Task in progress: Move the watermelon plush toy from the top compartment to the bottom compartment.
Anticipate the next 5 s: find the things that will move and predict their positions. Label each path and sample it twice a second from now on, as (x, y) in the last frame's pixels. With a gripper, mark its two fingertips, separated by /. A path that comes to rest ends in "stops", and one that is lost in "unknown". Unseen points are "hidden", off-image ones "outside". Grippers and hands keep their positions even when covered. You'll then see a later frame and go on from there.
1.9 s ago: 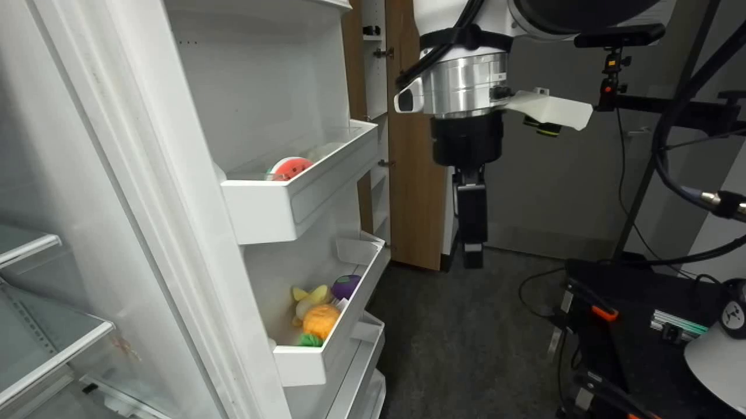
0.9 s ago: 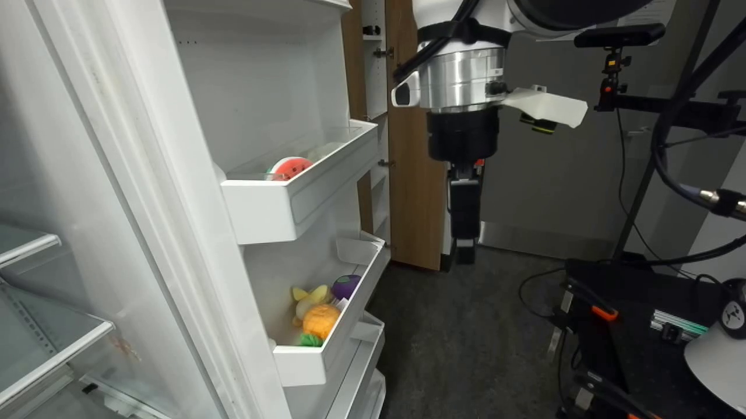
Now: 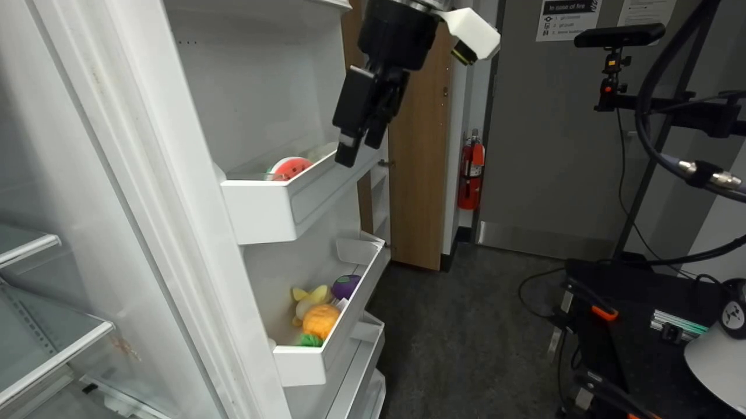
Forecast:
gripper: (371, 145)/(346, 162) (372, 147)/(347, 165) (361, 125)/(334, 139) (337, 114)/(308, 129) (327, 120)/(296, 135) (328, 124)/(298, 138) (325, 132)/(295, 148) (317, 130)/(285, 147) (316, 136)/(285, 153) (307, 140)/(275, 158) (306, 145)/(276, 164)

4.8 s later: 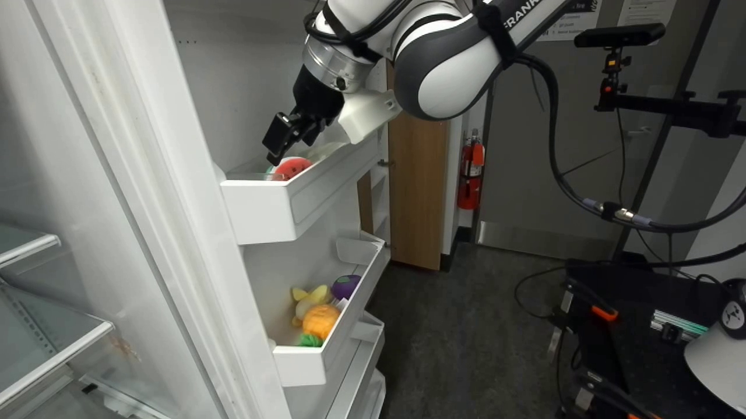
watermelon plush toy: (289, 173) (289, 173) (287, 173) (287, 172) (288, 172) (288, 172) (284, 174) (282, 175) (280, 173) (271, 156) (275, 145)
gripper: (305, 142)/(274, 161) (307, 147)/(276, 166) (294, 157)/(280, 167) (285, 162)/(285, 162) (283, 154)/(277, 157) (298, 148)/(275, 163) (291, 157)/(261, 178) (282, 160)/(269, 169) (274, 160)/(272, 162) (265, 140)/(264, 141) (267, 127)/(265, 128)

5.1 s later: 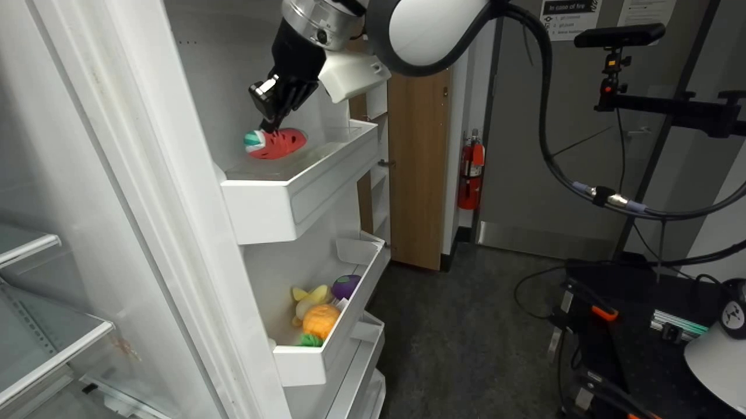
watermelon plush toy: (275, 143) (290, 139) (305, 135) (311, 140) (316, 145) (342, 172) (361, 197) (376, 221) (382, 247) (384, 250) (389, 243)
gripper: (270, 127)/(268, 128) (281, 124)/(279, 125) (298, 117)/(297, 118) (301, 118)/(299, 118) (309, 129)/(307, 130) (336, 155)/(335, 156) (354, 185)/(353, 186) (367, 209)/(367, 211) (374, 237)/(373, 239) (374, 238)/(373, 240) (380, 234)/(379, 236)

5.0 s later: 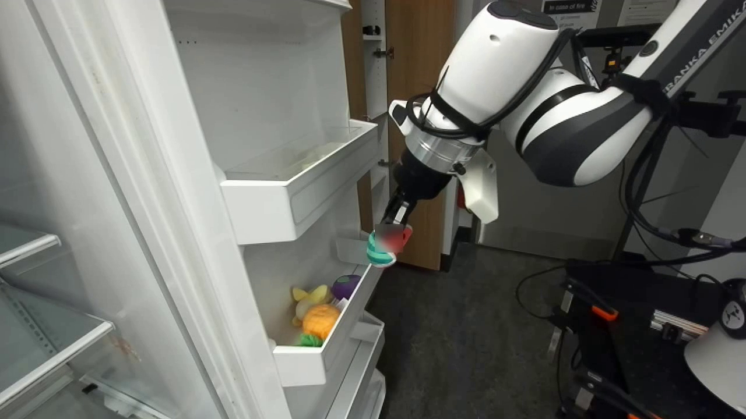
watermelon plush toy: (389, 243) (390, 249) (367, 280) (352, 311) (350, 311) (393, 258) (405, 241) (415, 227) (420, 220) stops
gripper: (380, 234)/(379, 236) (383, 238)/(382, 240) (358, 267)/(357, 270) (344, 298)/(343, 301) (342, 298)/(341, 300) (387, 250)/(386, 252) (416, 211)/(416, 213) stops

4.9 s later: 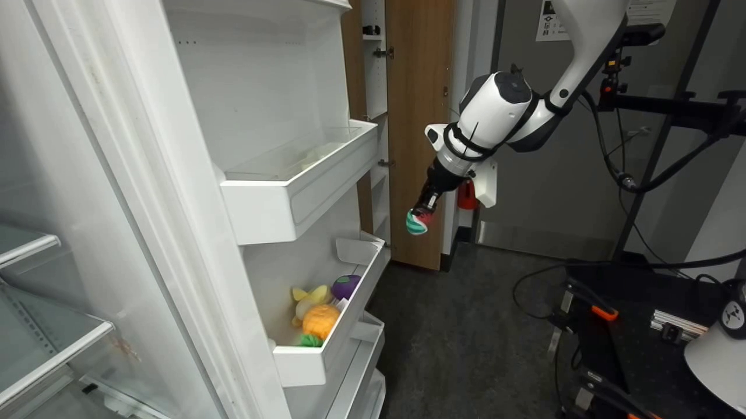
watermelon plush toy: (420, 220) (410, 224) (400, 228) (396, 230) (396, 231) (394, 232) (386, 237) (389, 246) (383, 254) (372, 262) (361, 270)
gripper: (416, 212)/(416, 214) (404, 214)/(404, 216) (393, 219)/(393, 221) (394, 220)/(393, 221) (394, 220)/(393, 221) (390, 226)/(389, 227) (381, 230)/(381, 231) (386, 235)/(386, 237) (382, 238)/(382, 240) (382, 239)/(382, 240) (363, 253)/(363, 254)

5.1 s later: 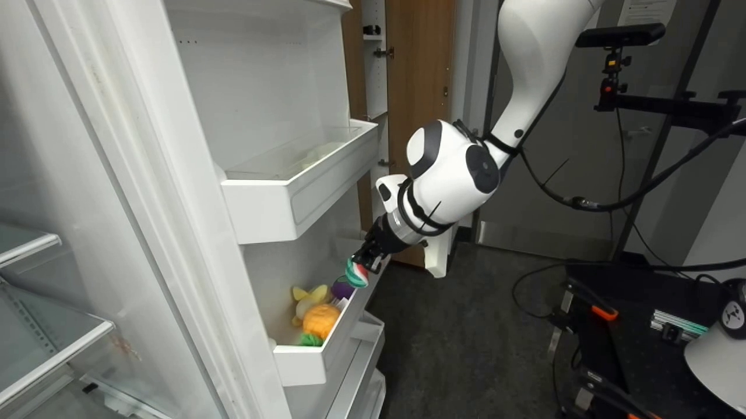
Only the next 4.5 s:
watermelon plush toy: (359, 271) (347, 285) (345, 288) (341, 290) (340, 290) stops
gripper: (357, 258)/(357, 260) (343, 273)/(343, 275) (343, 273)/(343, 275) (341, 275)/(340, 277) (336, 277)/(336, 279) (337, 276)/(337, 278) (345, 264)/(341, 278) (356, 252)/(348, 284) (376, 278)/(367, 313) (408, 297)/(401, 333)

